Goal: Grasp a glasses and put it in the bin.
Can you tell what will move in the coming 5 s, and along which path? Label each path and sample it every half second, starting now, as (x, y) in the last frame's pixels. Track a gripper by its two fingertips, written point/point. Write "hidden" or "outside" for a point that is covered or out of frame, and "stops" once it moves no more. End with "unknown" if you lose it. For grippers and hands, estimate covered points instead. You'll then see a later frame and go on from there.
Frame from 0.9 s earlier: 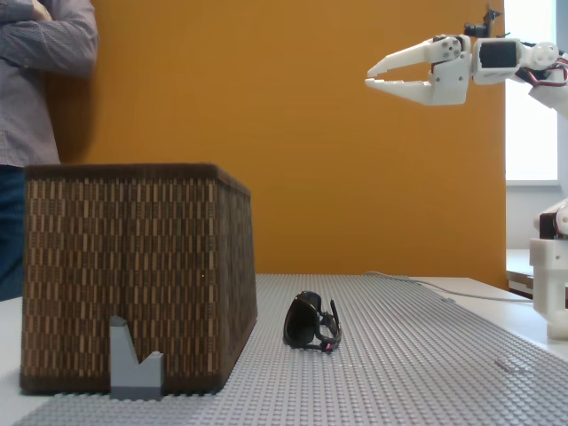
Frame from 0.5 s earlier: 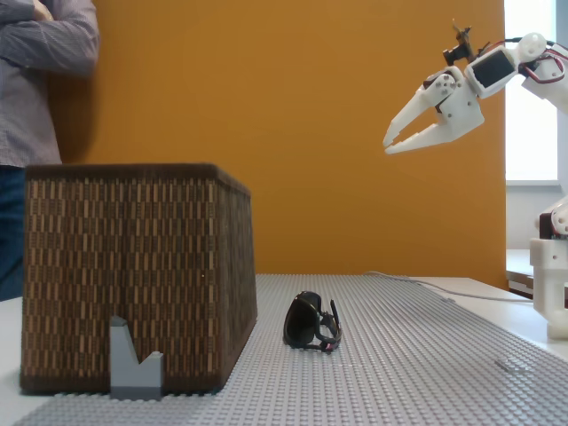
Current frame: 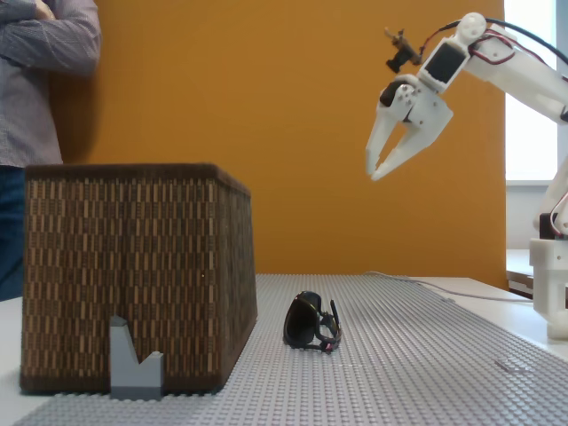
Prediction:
black sunglasses: (311, 323) (311, 323) (311, 323) (316, 323) (338, 308) (342, 265) (306, 178) (249, 140) (211, 158) hidden hidden
gripper: (369, 181)/(368, 180) (363, 260)/(363, 260) (350, 303)/(311, 300) (342, 312)/(279, 309) (334, 322)/(334, 322) (325, 238)/(325, 238) (303, 135)/(303, 135) (251, 92)/(251, 92) (215, 117)/(211, 106) (229, 172)/(182, 106) (232, 148)/(203, 100)

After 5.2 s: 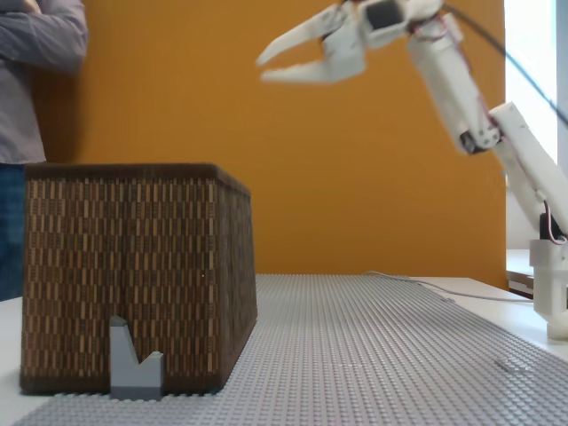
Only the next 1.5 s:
gripper: (263, 72)/(261, 67) (366, 22)/(366, 22) (410, 11)/(410, 11) (396, 35)/(396, 35)

